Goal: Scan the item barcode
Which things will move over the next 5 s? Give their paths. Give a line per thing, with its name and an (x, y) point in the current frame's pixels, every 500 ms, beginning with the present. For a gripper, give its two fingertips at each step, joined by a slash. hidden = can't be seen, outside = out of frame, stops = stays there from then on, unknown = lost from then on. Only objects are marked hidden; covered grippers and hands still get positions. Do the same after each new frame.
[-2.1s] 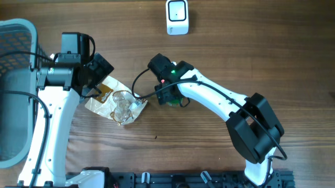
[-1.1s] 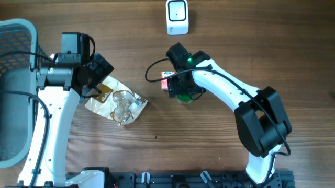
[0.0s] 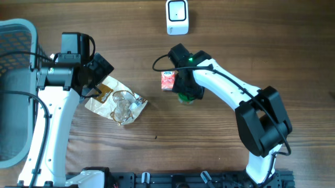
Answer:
green-lidded jar: (186, 97) hidden hidden hidden (181, 2) (184, 2) hidden hidden hidden (332, 77) (332, 77)
robot's right gripper: (180, 91)/(195, 95) (187, 56)/(202, 57) outside outside (175, 0)/(191, 1) (180, 2)/(196, 2) (315, 14)/(328, 27) outside outside outside (163, 75)/(180, 77)

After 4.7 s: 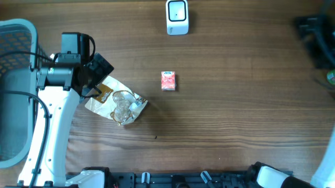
small red tissue pack: (168, 81) (168, 81) (169, 82) (170, 84) (174, 70) (177, 55) hidden (170, 5) hidden (309, 80) (309, 80)
robot's right gripper: (282, 22)/(296, 41) (159, 88)/(173, 89) (163, 71)/(175, 67) (166, 84)/(176, 81) (171, 79)/(173, 79) (196, 3)/(197, 3) outside (188, 7)/(189, 7) (316, 64)/(316, 64) (311, 50)/(333, 68) (194, 56)/(212, 63)

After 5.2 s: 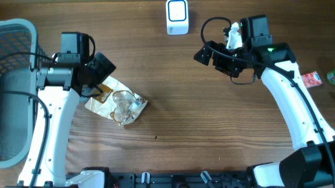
cream and brown snack pouch: (115, 101) (127, 101) (139, 100) (148, 100) (151, 100) (153, 101) (167, 100) (182, 101) (179, 101) (186, 95) (171, 106)
robot's left gripper: (89, 88)/(109, 67) (108, 114)/(131, 99) (119, 119)/(138, 103) (148, 112)/(169, 109) (113, 81)/(136, 73) (88, 90)/(108, 72) (102, 104)/(120, 86) (124, 101)/(137, 90) (127, 106)/(144, 93) (140, 109)/(160, 96) (138, 110)/(159, 97)
robot's right gripper: (195, 57)/(216, 66) (203, 55)/(225, 65) (203, 54)/(225, 63) (204, 56)/(226, 66) (190, 67)/(209, 75) (151, 97)/(169, 100) (183, 86)/(191, 86) (170, 99)/(172, 99) (172, 94)/(180, 95) (187, 81)/(205, 83) (184, 77)/(206, 78)

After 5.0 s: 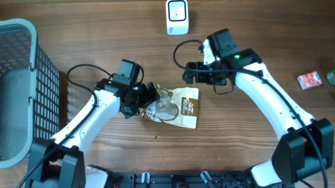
cream and brown snack pouch: (171, 106) (171, 108) (176, 102) (187, 99) (198, 98) (202, 98) (204, 98) (205, 97) (201, 96) (180, 91) (176, 99)
robot's left gripper: (138, 110)/(159, 97) (129, 114)/(149, 100) (159, 107)/(159, 107) (165, 111)/(165, 111) (173, 111)/(173, 111) (158, 109)/(158, 108) (120, 106)/(139, 88) stops
robot's right gripper: (184, 77)/(206, 78) (184, 98)/(189, 98) (184, 80)/(188, 81) (185, 85)/(186, 85) (187, 80)/(191, 81) (193, 65)/(217, 67) (187, 103)/(212, 98) (183, 102)/(206, 98) (195, 98)/(197, 98) (171, 90)/(175, 89) (170, 109)/(177, 111)

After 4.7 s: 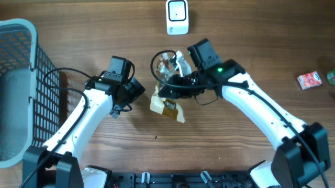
cream and brown snack pouch: (170, 88) (180, 107) (189, 110) (196, 102) (222, 95) (221, 95) (223, 89) (242, 75) (215, 78) (188, 80) (162, 80)
robot's left gripper: (120, 108)/(139, 91) (120, 108)/(139, 90) (105, 108)/(121, 87) (104, 109)/(119, 88) (104, 110)/(119, 89) (108, 107)/(125, 88) (108, 107)/(125, 87) (112, 106)/(128, 87) (124, 102)/(142, 86) (143, 81)/(158, 74) (154, 77)/(162, 73)
robot's right gripper: (161, 95)/(165, 95) (184, 100)/(204, 100) (163, 131)/(181, 112) (173, 115)/(188, 102) (188, 80)/(206, 75) (233, 87)/(254, 97) (237, 94)/(237, 94) (258, 86)/(259, 86) (220, 102)/(221, 102) (197, 73)/(198, 73) (186, 78)/(187, 78)

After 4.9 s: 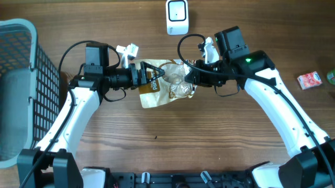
cream and brown snack pouch: (166, 83) (148, 70) (131, 58) (135, 52) (139, 46) (142, 40) (169, 9) (183, 7) (220, 7) (313, 43) (300, 51)
robot's left gripper: (152, 77)/(163, 73) (156, 76)/(157, 76) (122, 62)/(122, 61) (123, 57)/(122, 56) (128, 59)/(127, 58) (125, 70)/(119, 43) (107, 85)/(109, 58) (102, 95)/(110, 70) (97, 100)/(105, 74) stops
robot's right gripper: (186, 79)/(187, 79) (186, 76)/(208, 79) (162, 80)/(186, 62) (135, 80)/(151, 53) (141, 69)/(146, 58) (154, 43)/(155, 42) (173, 8)/(174, 9) (192, 9)/(192, 9) (238, 3)/(238, 3) (317, 35)/(319, 48) outside

